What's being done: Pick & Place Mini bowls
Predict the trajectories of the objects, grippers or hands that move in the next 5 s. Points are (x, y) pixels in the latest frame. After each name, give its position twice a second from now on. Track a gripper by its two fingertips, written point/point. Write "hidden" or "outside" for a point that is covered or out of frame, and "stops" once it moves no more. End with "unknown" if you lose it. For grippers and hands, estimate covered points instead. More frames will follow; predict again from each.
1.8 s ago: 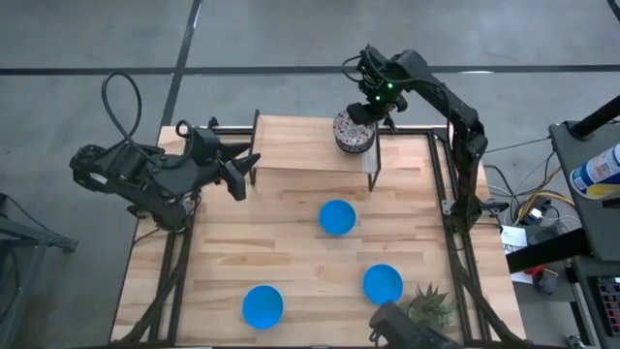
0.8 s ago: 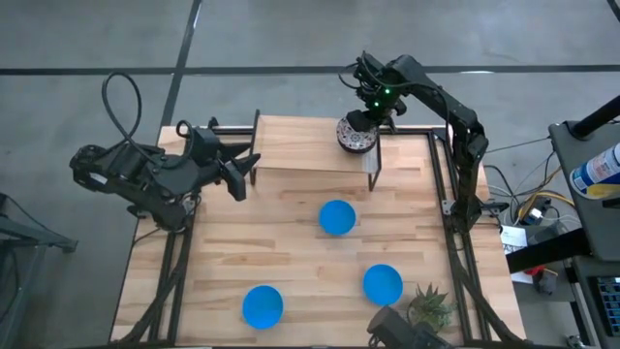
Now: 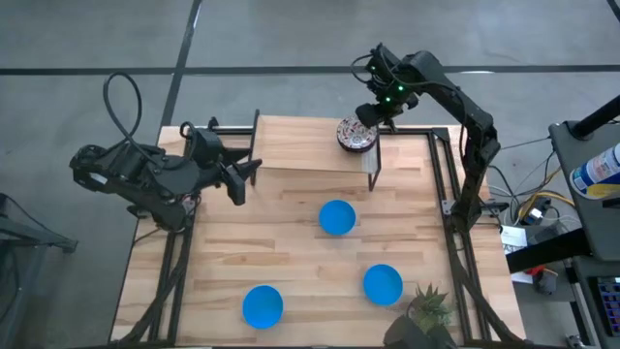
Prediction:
blue mini bowl: (263, 306) (263, 306) (263, 306) (263, 306) (263, 306) (263, 300) (270, 259) (276, 182) (278, 135) (282, 140) (282, 141)
robot's left gripper: (253, 151)/(262, 161) (245, 201)/(250, 213) (250, 252)/(252, 263) (251, 278)/(254, 288) (255, 284)/(258, 294) (256, 287)/(257, 288) (263, 252)/(263, 252) (266, 171)/(266, 171) (264, 128)/(264, 128) (267, 133)/(267, 133) (262, 129)/(270, 132)
robot's right gripper: (371, 124)/(377, 121) (367, 122)/(373, 119) (352, 138)/(355, 133) (348, 158)/(350, 152) (346, 159)/(349, 153) (346, 163)/(349, 157) (347, 163)/(349, 157) (347, 165)/(349, 159) (343, 171)/(345, 165) (342, 172)/(345, 166) (336, 188)/(339, 182)

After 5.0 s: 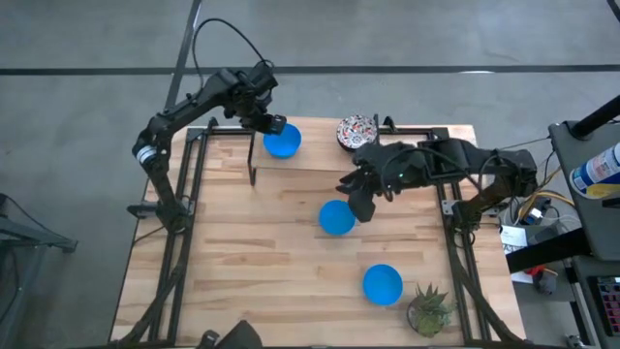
blue mini bowl: (337, 217) (337, 217) (337, 217) (337, 217) (337, 217) (344, 219) (330, 230) (323, 235) (322, 238) (321, 240) (317, 239)
robot's left gripper: (262, 129)/(270, 132) (253, 117)/(261, 119) (257, 118)/(263, 121) (267, 126)/(270, 131) (267, 127)/(270, 131) (265, 133)/(269, 137) (267, 160)/(273, 164) (283, 197)/(289, 202) (295, 215)/(302, 220) (301, 222)/(308, 228) (303, 226)/(303, 227)
robot's right gripper: (336, 188)/(339, 182) (341, 223)/(342, 216) (344, 233)/(344, 226) (343, 239)/(343, 233) (339, 236)/(339, 230) (344, 236)/(344, 236) (336, 251)/(336, 251) (326, 255)/(326, 255) (325, 260)/(325, 260) stops

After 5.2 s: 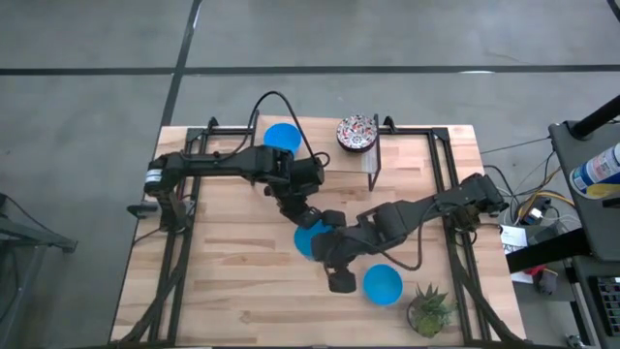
blue mini bowl: (314, 238) (297, 194) (279, 150) (274, 134) (278, 136) stops
robot's left gripper: (303, 225)/(303, 225) (296, 204)/(296, 204) (265, 143)/(265, 143) (259, 123)/(259, 123) (266, 127)/(266, 127) (263, 129)/(265, 130) (256, 121)/(264, 124) (259, 123)/(267, 127) (267, 144)/(273, 149) (275, 159)/(280, 165) (279, 170)/(282, 176)
robot's right gripper: (317, 261)/(317, 259) (311, 252)/(310, 236) (307, 239)/(309, 222) (307, 238)/(309, 222) (308, 239)/(309, 222) (308, 238)/(309, 222) (318, 239)/(321, 224) (341, 260)/(343, 246) (364, 267)/(366, 254) (379, 273)/(384, 262) (393, 276)/(398, 267)

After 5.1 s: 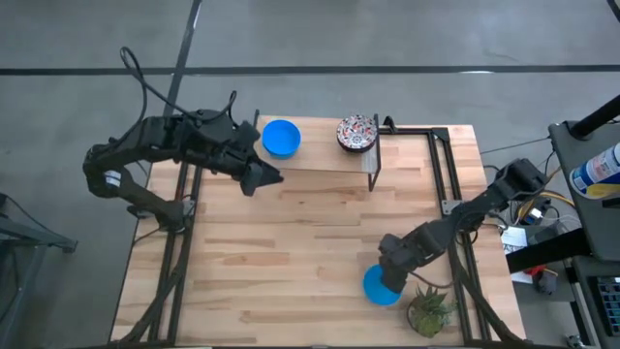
blue mini bowl: (383, 285) (382, 286) (373, 285) (344, 271) (317, 261) (301, 254) (293, 248) (284, 245) (269, 238) (272, 169) (281, 132)
robot's left gripper: (279, 172)/(283, 179) (279, 177)/(283, 184) (281, 192)/(287, 197) (286, 213)/(293, 217) (285, 229)/(292, 233) (281, 237)/(288, 241) (276, 242)/(281, 246) (277, 240)/(277, 240) (261, 228)/(261, 228) (261, 166)/(261, 166) (267, 121)/(267, 121)
robot's right gripper: (393, 276)/(399, 267) (391, 276)/(394, 272) (383, 277)/(383, 277) (356, 262)/(356, 262) (328, 253)/(328, 253) (314, 241)/(314, 241) (306, 235)/(306, 235) (298, 234)/(302, 230) (293, 217)/(301, 207) (300, 193)/(306, 180) (303, 193)/(310, 180)

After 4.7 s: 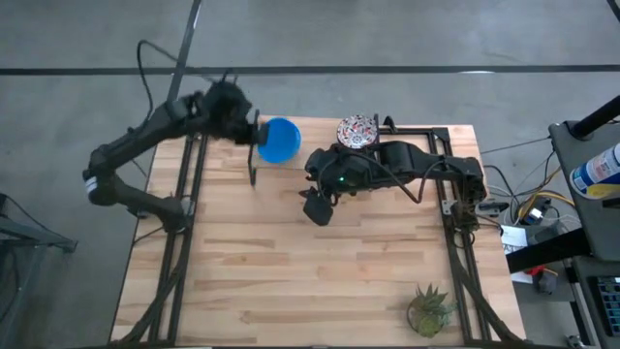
blue mini bowl: (278, 141) (283, 126) (278, 132) (278, 137) stops
robot's left gripper: (266, 139)/(266, 139) (270, 122)/(270, 122) (263, 126)/(263, 126) (262, 131)/(265, 131) (258, 128)/(265, 131) (256, 123)/(263, 126) (258, 122)/(265, 124) (267, 135)/(267, 135) (262, 169)/(262, 169) (250, 196)/(250, 196) (244, 207)/(244, 207)
robot's right gripper: (300, 193)/(307, 179) (306, 193)/(312, 179) (305, 192)/(312, 179) (306, 192)/(312, 179) (305, 191)/(312, 178) (305, 188)/(312, 175) (306, 185)/(312, 172) (312, 188)/(313, 187) (310, 199)/(310, 199) (348, 190)/(348, 190) (363, 201)/(363, 201)

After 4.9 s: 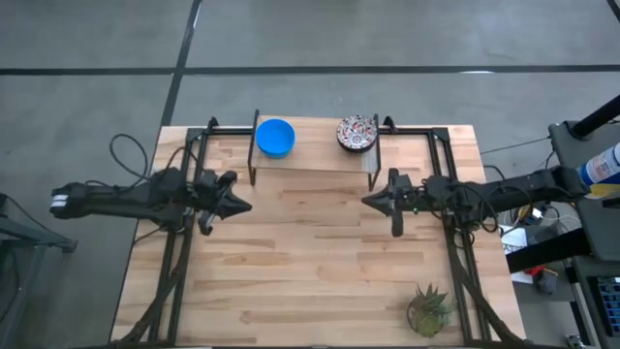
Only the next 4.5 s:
robot's left gripper: (248, 206)/(248, 206) (236, 208)/(236, 208) (227, 209)/(227, 210) (228, 214)/(228, 214) (233, 212)/(233, 212) stops
robot's right gripper: (360, 199)/(360, 199) (379, 201)/(379, 201) (389, 198)/(389, 198) (396, 193)/(396, 193) (391, 198)/(391, 198) stops

